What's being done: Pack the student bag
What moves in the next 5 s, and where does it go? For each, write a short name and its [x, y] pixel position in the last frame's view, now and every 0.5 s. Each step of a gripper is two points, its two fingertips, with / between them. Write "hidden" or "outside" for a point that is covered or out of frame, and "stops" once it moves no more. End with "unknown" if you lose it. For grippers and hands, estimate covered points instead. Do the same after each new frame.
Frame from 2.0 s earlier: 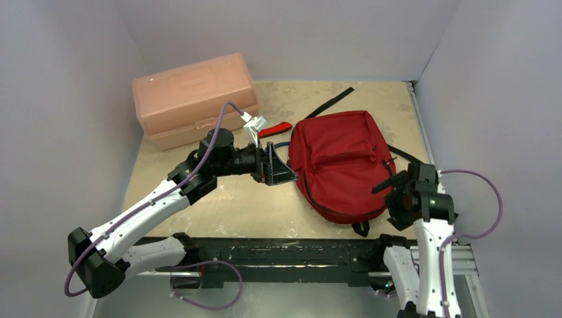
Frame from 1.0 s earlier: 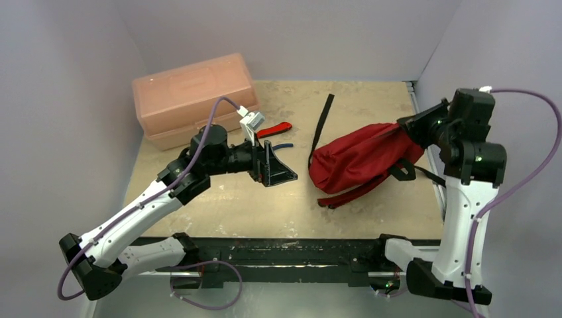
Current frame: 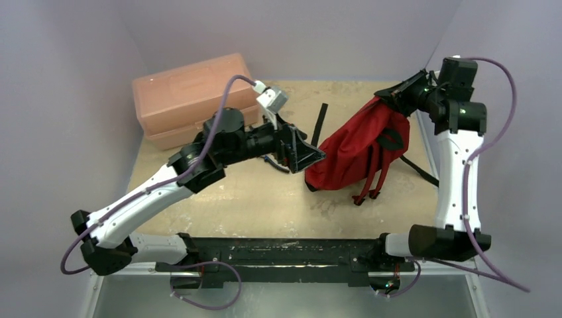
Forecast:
red backpack: [360, 148] [357, 137] [352, 134] [345, 128] [338, 118] [335, 120] [337, 129] [342, 137] [347, 147] [354, 149] [355, 154]
robot's left gripper: [307, 136]/[325, 151] [337, 116]/[359, 127] [331, 115]/[331, 115] [331, 111]/[331, 111] [330, 108]/[330, 108] [311, 105]/[327, 106] [320, 121]/[329, 120] [336, 98]/[336, 98] [343, 130]/[343, 130] [312, 127]/[325, 128] [337, 149]/[346, 148]
robot's right gripper: [378, 93]/[378, 93] [369, 80]/[369, 80] [345, 86]/[368, 95] [354, 99]/[372, 112] [350, 83]/[350, 83] [362, 97]/[362, 97] [364, 87]/[364, 87] [380, 83]/[380, 83] [391, 116]/[391, 116] [408, 123]/[408, 123] [400, 107]/[405, 110]

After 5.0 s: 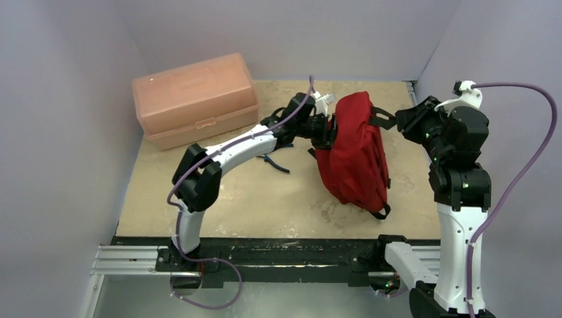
red backpack: [355, 155] [362, 160] [359, 158] [341, 154] [323, 150] [315, 148] [325, 148] [335, 146] stops
blue-handled pliers: [275, 157] [275, 157] [272, 158] [257, 161] [242, 164] [233, 166] stops
robot's left gripper: [341, 149]/[350, 148] [345, 151]/[354, 149] [348, 147]/[357, 144] [332, 143]/[341, 138] [283, 125]/[295, 121] [287, 134]/[298, 131] [273, 145]/[286, 142] [301, 144]/[312, 140] [295, 144]/[306, 142] [287, 143]/[299, 142] [286, 146]/[298, 145]
robot's right gripper: [399, 110]/[403, 112] [367, 134]/[391, 139] [350, 153]/[375, 146] [348, 143]/[348, 143] [328, 104]/[329, 104] [367, 137]/[367, 137] [363, 127]/[365, 128] [371, 124]/[381, 129] [350, 130]/[367, 131] [351, 128]/[377, 131] [366, 126]/[394, 132]

